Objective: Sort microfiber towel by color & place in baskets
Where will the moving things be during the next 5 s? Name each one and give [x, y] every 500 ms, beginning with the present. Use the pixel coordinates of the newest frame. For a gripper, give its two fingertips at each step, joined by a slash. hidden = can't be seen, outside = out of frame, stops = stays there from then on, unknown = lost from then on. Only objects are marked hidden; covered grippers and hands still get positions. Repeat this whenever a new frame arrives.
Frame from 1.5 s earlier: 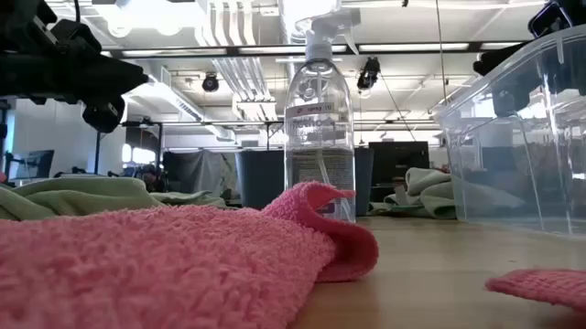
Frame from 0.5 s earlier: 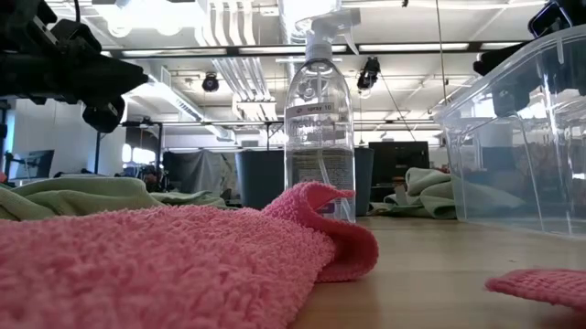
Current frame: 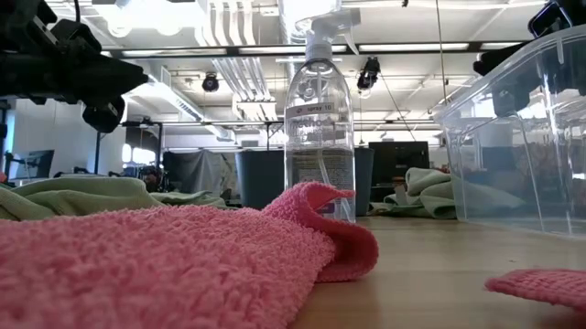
robot's left gripper: [144, 78]/[141, 74] [144, 78]/[141, 74] [144, 78]/[141, 74] [144, 78]/[141, 74] [144, 78]/[141, 74] [144, 78]/[141, 74] [144, 78]/[141, 74] [144, 78]/[141, 74] [144, 78]/[141, 74] [140, 35]/[137, 30] [129, 2]/outside
robot's right gripper: [480, 73]/[475, 77] [480, 73]/[475, 77] [480, 73]/[475, 77] [480, 73]/[475, 77] [480, 68]/[475, 73] [479, 57]/[474, 63] [479, 56]/[474, 62] [473, 61]/[469, 67] [472, 62]/[469, 68] [470, 42]/[466, 49] [470, 10]/[467, 17]

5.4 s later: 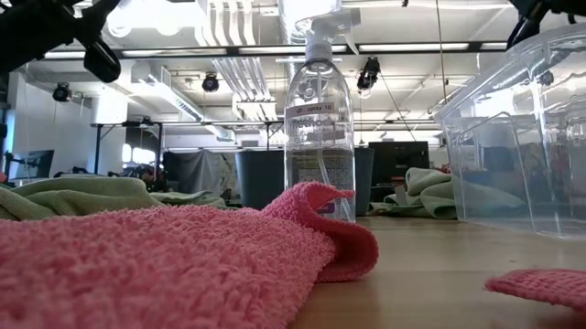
robot's left gripper: outside outside outside outside [155, 10]/[154, 8] [157, 20]/[157, 21] [169, 28]/[169, 29] [137, 55]/[137, 56] [133, 80]/[134, 81] [135, 89]/[136, 90] [153, 114]/[155, 115]
robot's right gripper: outside outside outside outside/[485, 2] [481, 4]/[480, 9] [477, 5]/[477, 9] [473, 6]/[473, 10] [470, 9]/[471, 13] stops

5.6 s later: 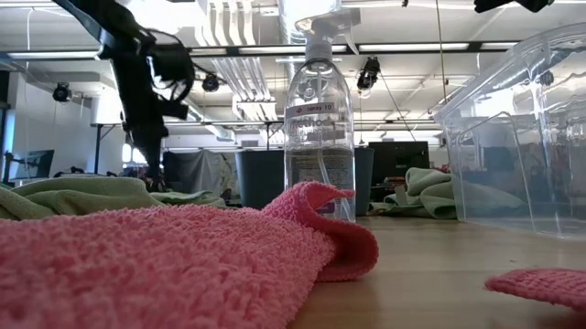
light green microfiber towel: [181, 201] [181, 201] [181, 201] [181, 201] [183, 201] [187, 201] [191, 201] stops
robot's left gripper: [154, 165]/[155, 167] [180, 182]/[182, 184] [173, 178]/[177, 182] [163, 180]/[168, 185] [157, 204]/[160, 211] [165, 208]/[169, 213] [167, 212]/[171, 216] [168, 214]/[170, 215] [174, 215]/[178, 217] [173, 213]/[179, 214] [176, 217]/[183, 218]
robot's right gripper: [468, 10]/[469, 14] [469, 10]/[470, 14] [466, 13]/[467, 16] [460, 20]/[461, 23] [456, 27]/[457, 30] stops

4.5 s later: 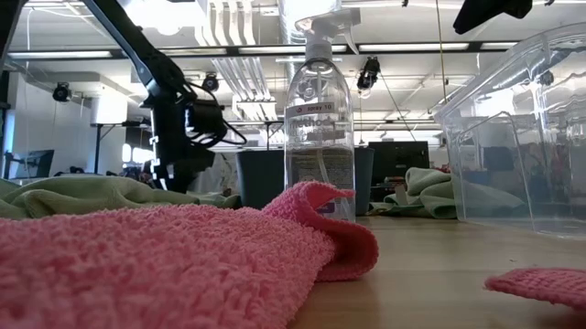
light green microfiber towel: [193, 202] [193, 202] [192, 202] [192, 202] [192, 200] [191, 189] [211, 139] [250, 106] [277, 126] [289, 138] [287, 155]
robot's left gripper: [173, 213]/[179, 214] [176, 217]/[183, 218] [173, 223]/[180, 225] [176, 223]/[180, 223] [179, 220]/[180, 220] [186, 172]/[186, 172] [216, 90]/[216, 89] [256, 50]/[256, 50] [285, 95]/[285, 94] [293, 76]/[297, 73] [279, 88]/[284, 84]
robot's right gripper: [456, 27]/[457, 30] [456, 27]/[457, 30] [456, 27]/[457, 30] [456, 27]/[457, 30] [456, 27]/[457, 30] [456, 27]/[457, 30] [455, 27]/[456, 30] [455, 29]/[457, 32] [460, 44]/[461, 47] [467, 59]/[468, 61] [457, 39]/[458, 42]

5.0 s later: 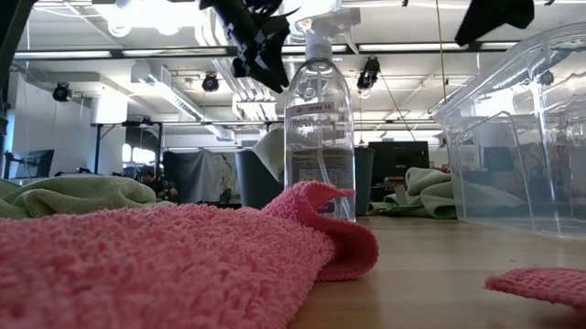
robot's left gripper: [279, 88]/[284, 84] [262, 57]/[264, 53] [205, 64]/[210, 57] [192, 45]/[196, 36] [194, 35]/[198, 27] [194, 38]/[198, 30] [191, 45]/[195, 37] [189, 48]/[192, 41] [186, 51]/[190, 44] stops
robot's right gripper: [457, 39]/[458, 42] [462, 23]/[461, 27] [462, 27]/[462, 28] [463, 27]/[465, 28] [477, 54]/[481, 53] [481, 84]/[486, 81] [458, 105]/[462, 102] [433, 130]/[437, 129] [422, 154]/[427, 155] [426, 162]/[434, 163] [429, 167]/[443, 169]

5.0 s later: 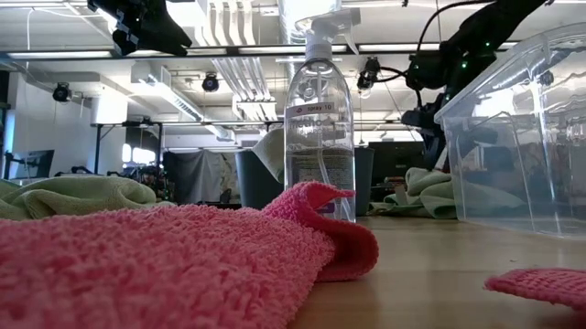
light green microfiber towel: [428, 191] [428, 192] [426, 190] [424, 188] [414, 179] [379, 126] [362, 106] [349, 130] [339, 152] [332, 157] [328, 159]
robot's left gripper: [186, 52]/[190, 45] [186, 52]/[190, 45] [185, 54]/[188, 47] [185, 54]/[188, 47] [184, 55]/[187, 48] [184, 55]/[187, 49] [184, 55]/[187, 48] [184, 56]/[187, 49] [182, 58]/[185, 51] [180, 59]/[184, 53] [179, 61]/[182, 55]
robot's right gripper: [429, 167]/[443, 169] [427, 176]/[441, 179] [429, 203]/[442, 205] [419, 180]/[420, 181] [402, 145]/[402, 145] [364, 76]/[364, 76] [347, 39]/[347, 39] [309, 70]/[310, 71] [302, 103]/[303, 104] [307, 84]/[313, 92] [354, 115]/[362, 118]

